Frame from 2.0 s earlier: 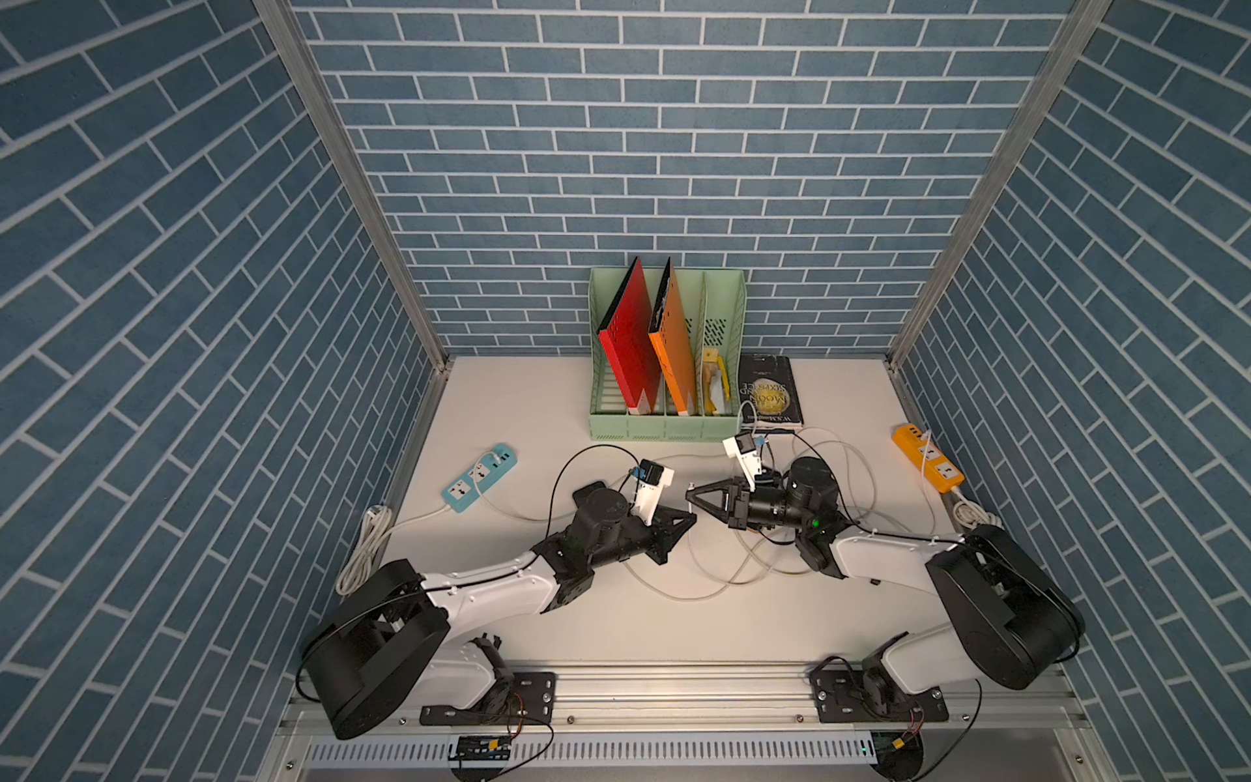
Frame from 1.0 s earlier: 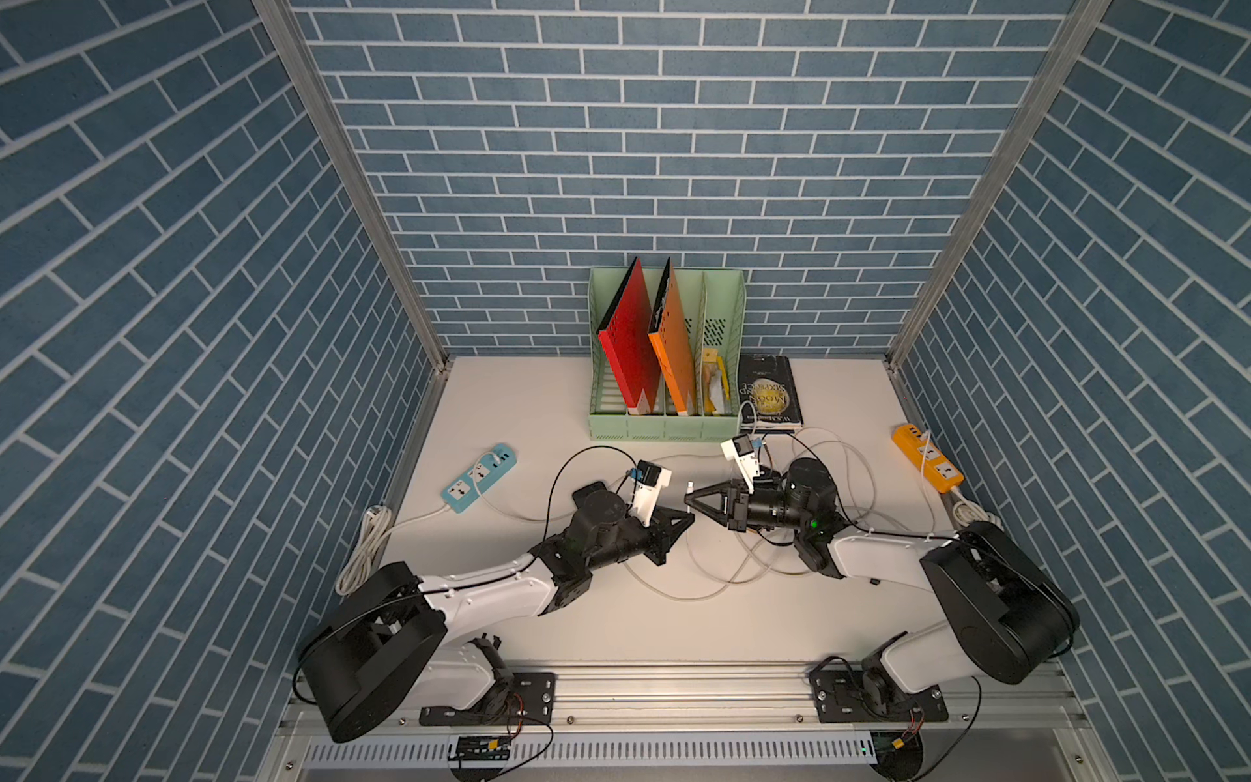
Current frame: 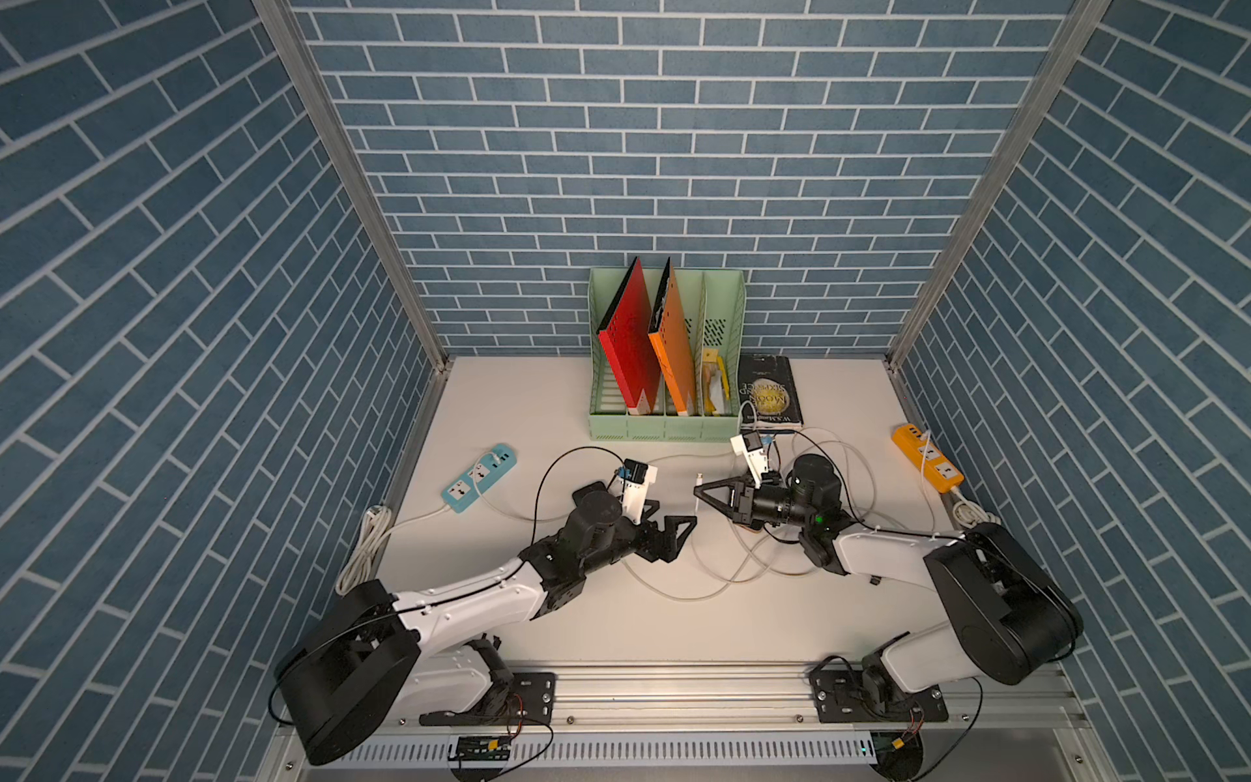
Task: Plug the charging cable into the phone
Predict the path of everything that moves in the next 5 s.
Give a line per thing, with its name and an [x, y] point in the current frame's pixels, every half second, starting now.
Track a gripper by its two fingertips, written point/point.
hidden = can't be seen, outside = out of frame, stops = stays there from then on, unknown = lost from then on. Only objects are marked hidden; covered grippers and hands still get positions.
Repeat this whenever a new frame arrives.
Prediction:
black phone with pink case: [754, 495] [754, 495] hidden [754, 495] [754, 495] [754, 495] [755, 491] [757, 473] [729, 495] [687, 484] [663, 473]
white charging cable: [792, 516] [815, 510] [823, 509] [825, 508] [823, 508] [823, 508] [823, 508] [821, 508] [817, 509] [807, 513] [794, 518]
left gripper: [696, 516]/[690, 530] [704, 479]/[698, 504] [766, 490]/[774, 513] [758, 497]/[785, 517] [746, 497]/[779, 513] [741, 494]/[775, 509] [741, 489]/[773, 501] [742, 471]/[777, 480] [713, 490]/[749, 499] [668, 488]/[709, 490] [645, 483]/[686, 475]
right gripper: [694, 487]/[694, 493] [782, 465]/[786, 473] [829, 483]/[827, 491] [834, 488]/[830, 496] [830, 489]/[826, 497] [827, 489]/[823, 497] [824, 488]/[820, 496] [814, 487]/[812, 495] [797, 489]/[797, 496] [746, 502]/[746, 507] [686, 526]/[686, 532]

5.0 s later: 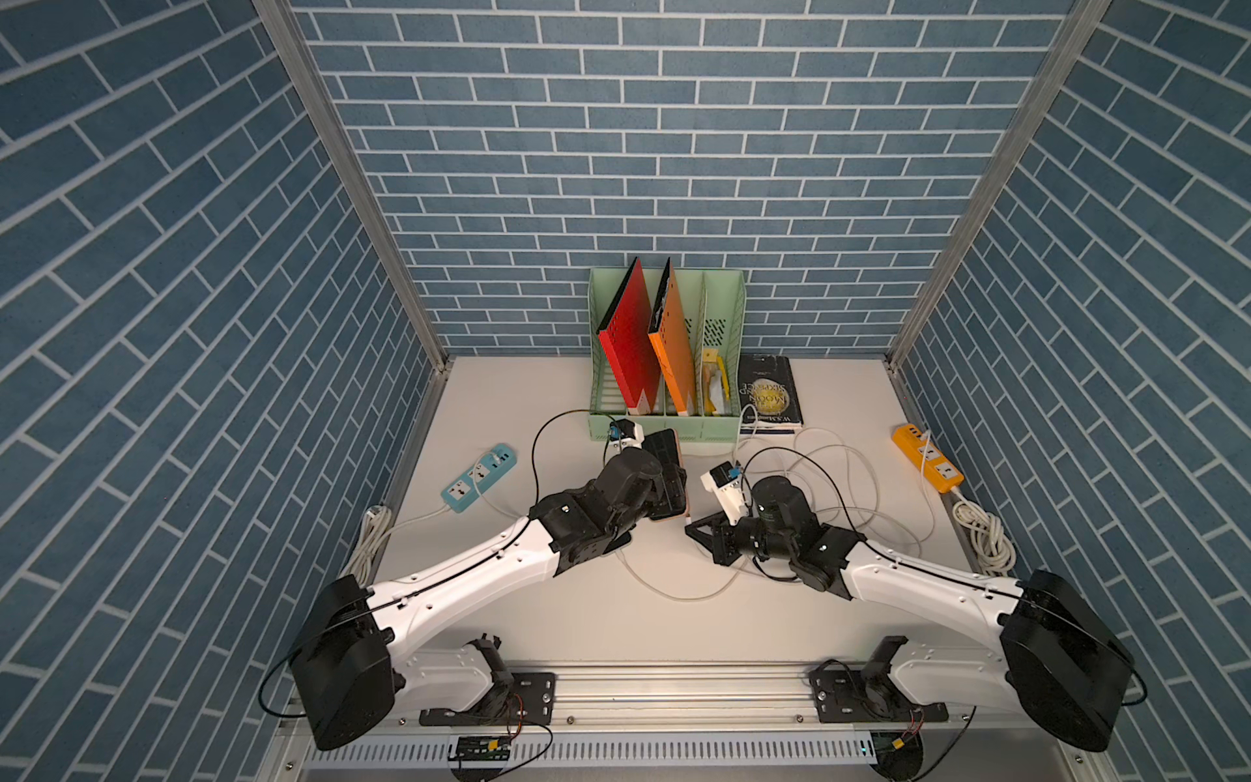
right gripper: [686, 526]/[686, 532] [665, 528]/[665, 534] [661, 534]/[661, 540] [660, 536]/[660, 542] [659, 536]/[659, 542] [659, 534]/[659, 540] [659, 532]/[661, 538] [661, 530]/[663, 536] [663, 526]/[663, 532] [664, 524]/[664, 530] [680, 515]/[683, 521]

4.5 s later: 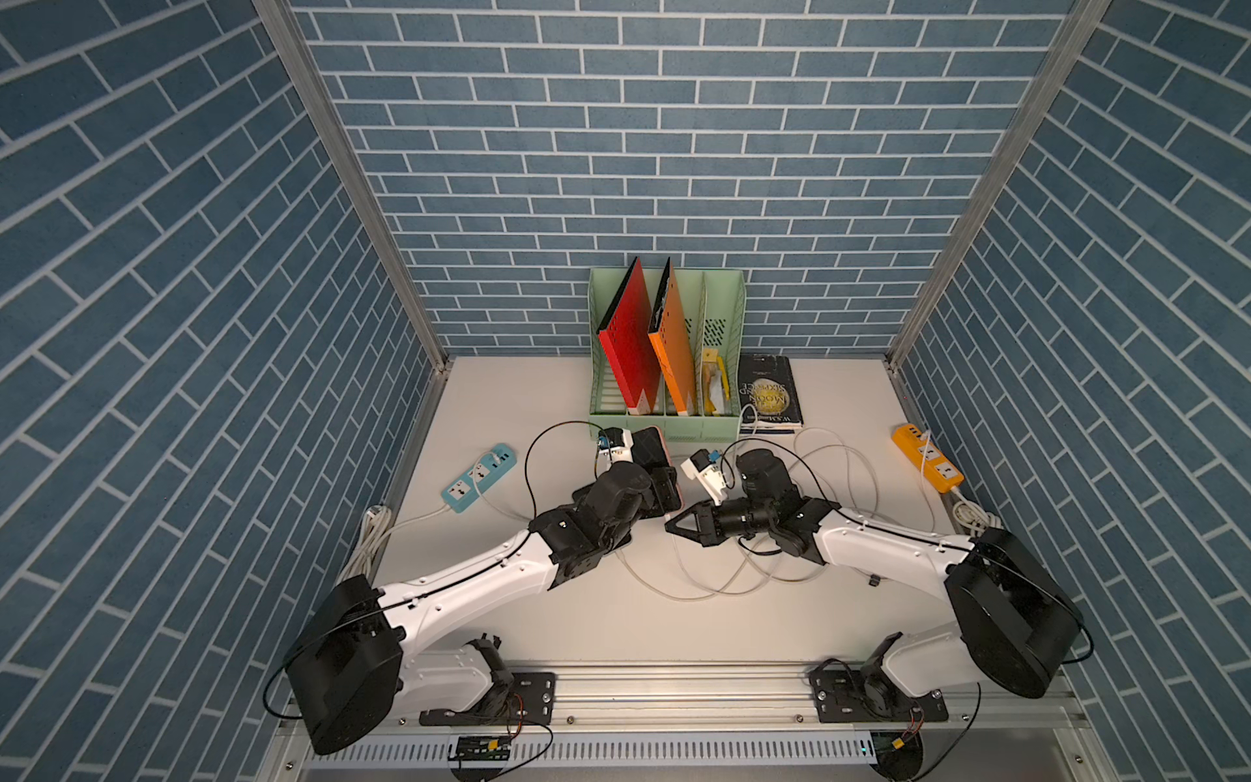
black phone with pink case: [653, 471] [659, 479] [665, 486] stops
left gripper: [635, 477]/[676, 471] [642, 485]/[681, 479] [649, 492]/[686, 486] [650, 497]/[692, 492] [647, 498]/[695, 494] [647, 498]/[700, 495] [629, 483]/[682, 475] [504, 477]/[563, 467] [463, 485]/[520, 471] [466, 466]/[519, 456] [472, 454]/[521, 449]
right gripper: [665, 524]/[665, 530] [681, 514]/[684, 521] [698, 504]/[703, 511] [705, 503]/[710, 511] [707, 504]/[711, 512] [708, 504]/[711, 512] [717, 495]/[727, 508] [796, 463]/[827, 489] [830, 467]/[888, 476] [835, 466]/[891, 471] [835, 457]/[886, 456]

